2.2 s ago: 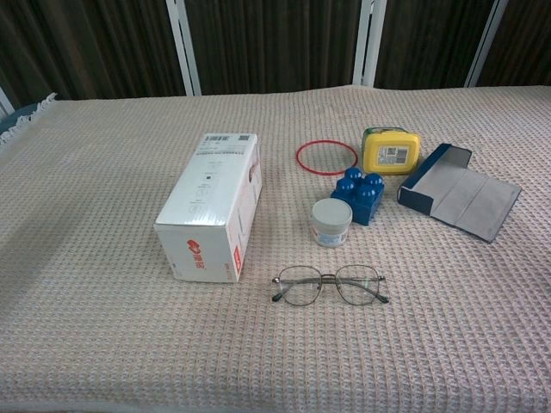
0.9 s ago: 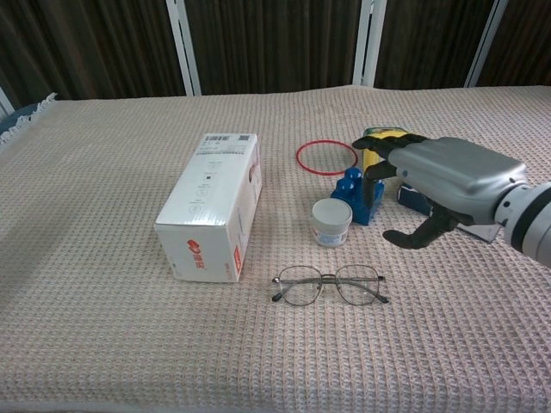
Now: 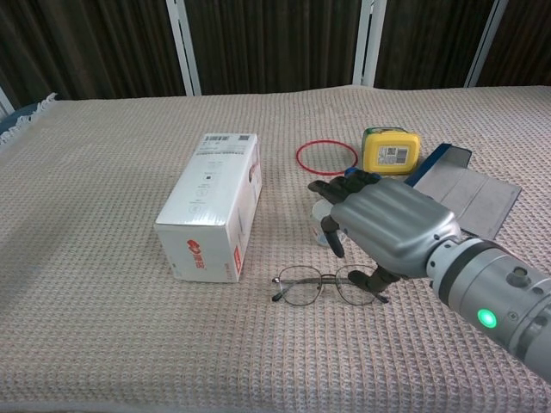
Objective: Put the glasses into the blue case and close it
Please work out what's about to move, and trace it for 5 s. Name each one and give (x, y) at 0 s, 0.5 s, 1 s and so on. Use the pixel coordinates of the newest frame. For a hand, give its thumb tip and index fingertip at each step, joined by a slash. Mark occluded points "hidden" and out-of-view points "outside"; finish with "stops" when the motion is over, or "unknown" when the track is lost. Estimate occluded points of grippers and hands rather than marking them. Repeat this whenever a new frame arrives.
wire-frame glasses: (330, 285) (330, 284) (330, 284) (331, 285) (333, 286) (346, 277) (417, 231) (491, 186) (495, 172) (462, 182) (455, 186)
silver robot hand: (350, 274)/(341, 256) (344, 280)/(338, 264) (339, 280)/(335, 268) (333, 280)/(331, 272) (330, 281)/(331, 276) (342, 271)/(345, 266) (414, 223)/(418, 218) (489, 178)/(493, 172) (495, 165)/(498, 160) (463, 173)/(457, 165) (460, 175)/(430, 151)

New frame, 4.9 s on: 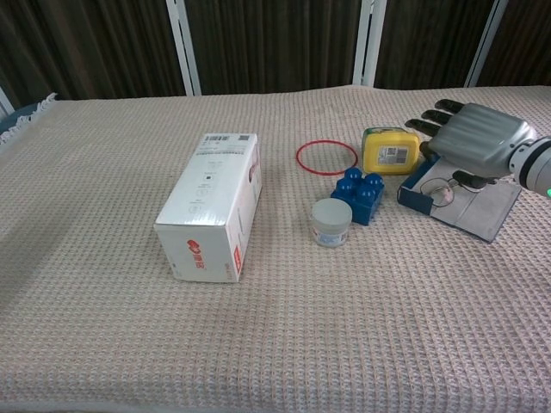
wire-frame glasses: (455, 186) (455, 186) (455, 186) (454, 186) (449, 185) (441, 183) (437, 184) (437, 184) (437, 184) (437, 184) (433, 182)
silver robot hand: (454, 175)/(430, 158) (487, 176)/(431, 120) (492, 184)/(446, 129) (486, 192)/(445, 130) (469, 187)/(432, 125) (454, 184)/(419, 123) (451, 181)/(417, 119) (485, 186)/(452, 128) (528, 214)/(511, 183) (509, 218)/(499, 199) (501, 214)/(490, 198)

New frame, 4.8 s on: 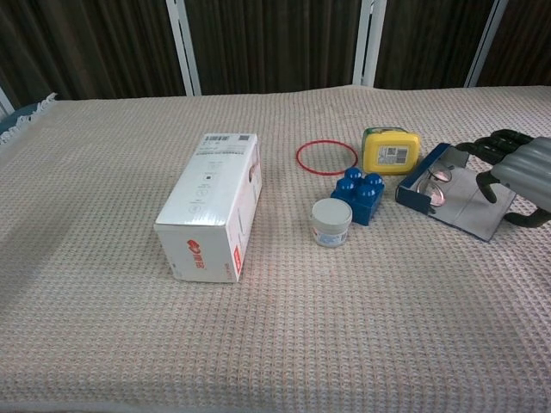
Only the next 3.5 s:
wire-frame glasses: (436, 183) (429, 179) (419, 174) (417, 173) (434, 185) (453, 208) (460, 212) (459, 208)
blue glasses case: (455, 191) (447, 186) (435, 177) (430, 174) (444, 186) (464, 206) (466, 207) (461, 203)
yellow and green container: (390, 151) (388, 151) (379, 147) stops
silver robot hand: (505, 216)/(494, 201) (495, 211)/(484, 193) (476, 193)/(467, 178) (465, 189)/(461, 181) (479, 203)/(479, 197) (495, 214)/(494, 205) (473, 197)/(471, 184) (460, 190)/(450, 178)

